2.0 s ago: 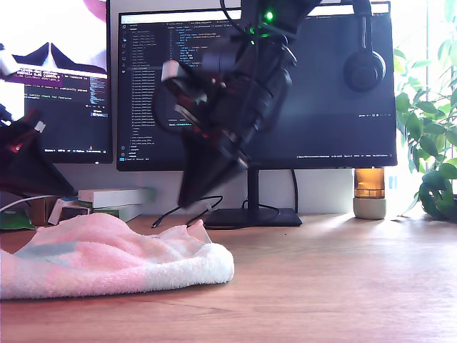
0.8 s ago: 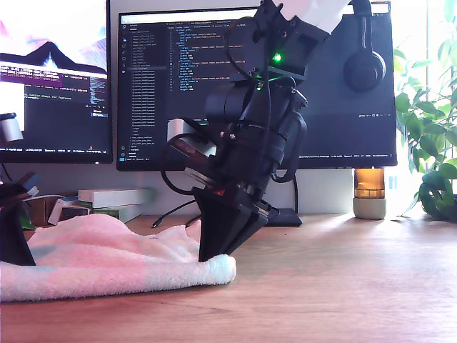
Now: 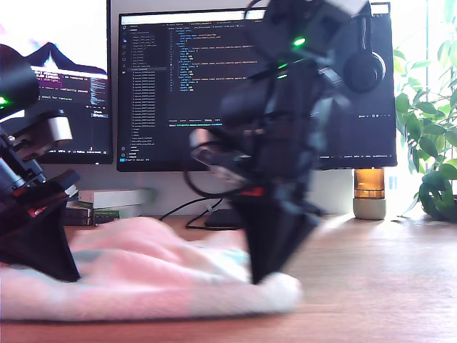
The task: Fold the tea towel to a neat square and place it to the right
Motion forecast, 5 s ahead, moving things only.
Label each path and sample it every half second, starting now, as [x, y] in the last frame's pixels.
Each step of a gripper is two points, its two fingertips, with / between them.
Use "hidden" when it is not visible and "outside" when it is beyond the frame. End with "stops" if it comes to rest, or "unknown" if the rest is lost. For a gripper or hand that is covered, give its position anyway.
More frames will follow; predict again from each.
pastel pink tea towel: [144, 272] [192, 291] [201, 293] stops
left gripper: [79, 277]/[74, 282] [117, 302]/[109, 308] [124, 302]/[116, 308] stops
right gripper: [253, 283]/[259, 283] [320, 321]/[333, 323] [346, 277]/[352, 277] [308, 234]/[323, 241] [277, 204]/[300, 215] [274, 220]/[296, 232] [271, 236]/[293, 248] [277, 243]/[299, 253] [259, 243]/[285, 246] [256, 239]/[284, 244] [269, 242]/[290, 246]

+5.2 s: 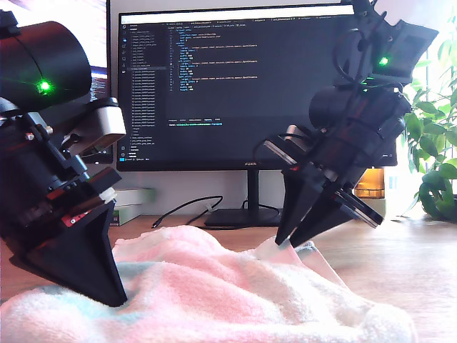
pastel pink tea towel: [201, 293] [205, 292] [212, 293] [214, 295] [214, 296] [213, 298] [200, 299] stops
left gripper: [126, 300]/[119, 306] [126, 300]/[119, 306] [126, 300]/[119, 306] [126, 300]/[119, 306] [126, 300]/[119, 306] [126, 300]/[118, 306] [105, 301]/[96, 307] [127, 272]/[121, 277] [138, 231]/[132, 237] [126, 176]/[120, 183] [102, 156]/[96, 165]
right gripper: [278, 244]/[293, 247] [277, 237]/[285, 237] [292, 225]/[300, 224] [312, 230]/[321, 227] [314, 234]/[323, 231] [315, 254]/[335, 253] [317, 239]/[339, 239] [301, 184]/[323, 188] [277, 171]/[292, 176] [285, 123]/[292, 127] [303, 152]/[310, 158]

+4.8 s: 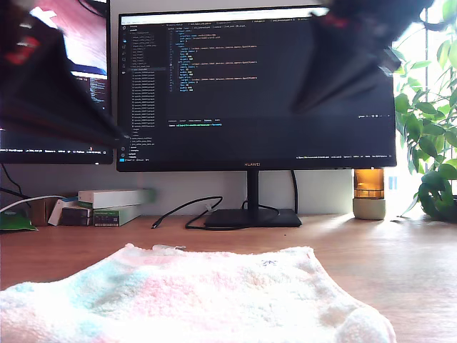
pastel pink tea towel: [197, 299] [197, 299] [197, 299] [201, 299] [201, 299] [201, 299] [201, 299] [201, 299] [197, 298] [180, 294] [181, 291]
left gripper: [124, 137]/[118, 146] [68, 184]/[62, 194] [45, 291]/[35, 302] [30, 333]/[21, 339] [97, 276]/[92, 280] [138, 265]/[132, 271] [167, 270]/[160, 279] [196, 276]/[189, 287] [197, 270]/[190, 281] [188, 235]/[182, 242] [152, 194]/[144, 205]
right gripper: [292, 109]/[298, 113] [321, 216]/[328, 225] [306, 202]/[314, 211] [304, 200]/[313, 211] [287, 211]/[295, 221] [296, 247]/[316, 257] [312, 289]/[349, 300] [328, 332]/[382, 342] [326, 327]/[335, 333] [292, 262]/[295, 293] [295, 244]/[296, 277]

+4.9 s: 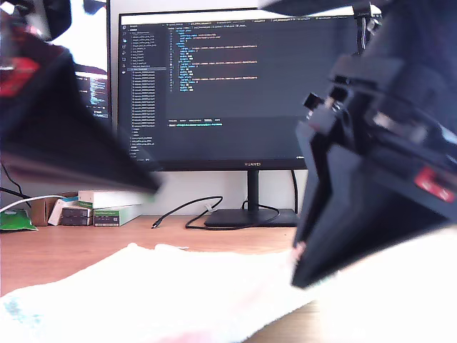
pastel pink tea towel: [179, 293] [193, 285] [196, 280] [200, 276] [202, 277] [201, 289] [208, 293] [207, 288] [196, 281] [191, 281] [189, 286]
left gripper: [160, 184]/[153, 194] [122, 235]/[109, 250] [113, 252]/[101, 267] [104, 294]/[93, 307] [76, 325]/[75, 338] [96, 328]/[89, 341] [65, 336]/[60, 342] [61, 306]/[53, 312] [90, 255]/[77, 265] [100, 255]/[92, 263] [105, 274]/[99, 280]
right gripper: [295, 250]/[297, 286] [295, 217]/[293, 244] [289, 207]/[287, 226] [296, 204]/[296, 220] [300, 203]/[300, 219] [318, 218]/[318, 234] [351, 219]/[352, 238] [358, 220]/[362, 237] [321, 235]/[326, 246] [294, 242]/[299, 250] [283, 251]/[288, 257]

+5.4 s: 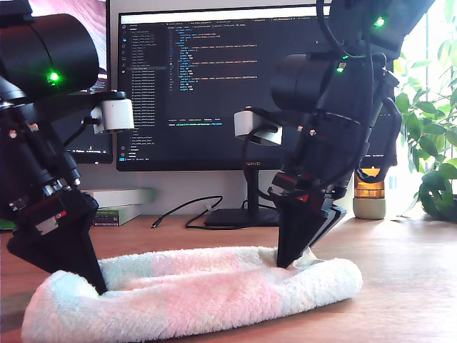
left gripper: [107, 290]/[101, 296] [105, 287]/[99, 293] [104, 275]/[97, 281] [103, 260]/[94, 267] [103, 244]/[94, 250] [105, 227]/[96, 234] [105, 225]/[97, 231] [143, 200]/[136, 207] [161, 200]/[155, 207] [148, 226]/[143, 234] [135, 256]/[130, 264]
right gripper: [278, 264]/[283, 268] [277, 265]/[285, 266] [273, 251]/[281, 252] [269, 234]/[276, 235] [265, 212]/[270, 213] [257, 185]/[263, 188] [247, 188]/[254, 191] [261, 189]/[267, 193] [279, 174]/[285, 178] [299, 182]/[304, 187] [300, 208]/[310, 216]

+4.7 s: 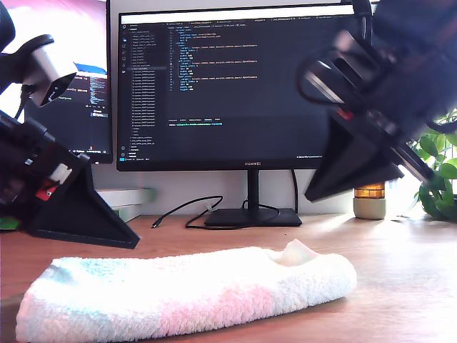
left gripper: [139, 239]/[134, 248] [133, 267]/[127, 275] [128, 289]/[122, 296] stops
right gripper: [306, 195]/[312, 201] [296, 217]/[308, 226] [290, 236]/[306, 247] [290, 240]/[307, 249] [287, 247]/[304, 253] [291, 244]/[308, 252] [294, 242]/[312, 251] [297, 240]/[315, 250] [325, 194]/[329, 198] [272, 214]/[277, 218] [279, 257]/[286, 261]

